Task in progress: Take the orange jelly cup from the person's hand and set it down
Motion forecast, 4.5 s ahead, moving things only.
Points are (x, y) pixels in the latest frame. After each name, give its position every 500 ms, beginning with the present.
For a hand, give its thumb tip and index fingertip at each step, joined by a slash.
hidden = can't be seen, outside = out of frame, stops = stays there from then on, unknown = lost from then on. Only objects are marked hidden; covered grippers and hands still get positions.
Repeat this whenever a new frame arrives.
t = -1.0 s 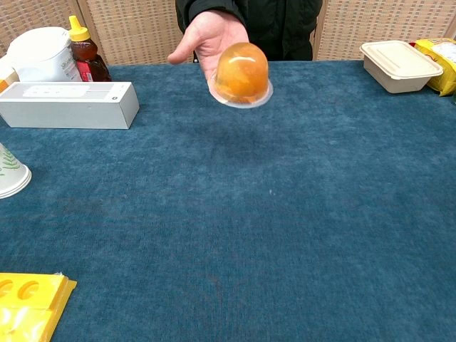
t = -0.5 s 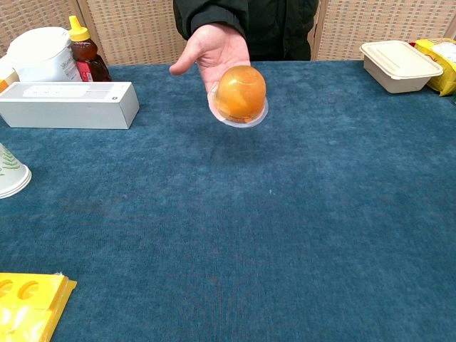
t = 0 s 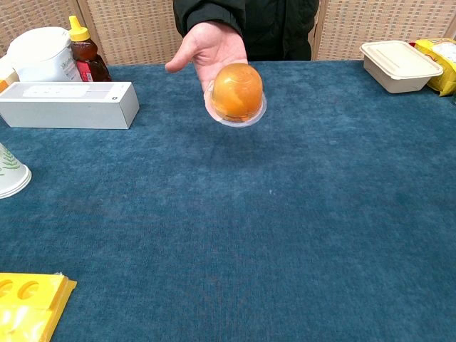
orange jelly cup: (237, 95) (236, 93) (242, 87) (243, 83) (264, 66) (354, 78) (324, 133) (319, 159) (318, 163) (318, 163)
human hand: (167, 68)/(219, 119) (165, 66)/(217, 117) (170, 61)/(223, 111) (168, 58)/(224, 109) (176, 51)/(234, 88) (161, 45)/(228, 91) (153, 44)/(218, 91) (152, 41)/(218, 89) stops
five-fingered robot hand: outside (354, 78)/(356, 4) (271, 108)/(228, 32) (244, 109)/(221, 64) (263, 91)/(244, 43) (356, 107)/(330, 58) (326, 155)/(303, 118) (353, 161)/(317, 110) (391, 141)/(347, 78) outside

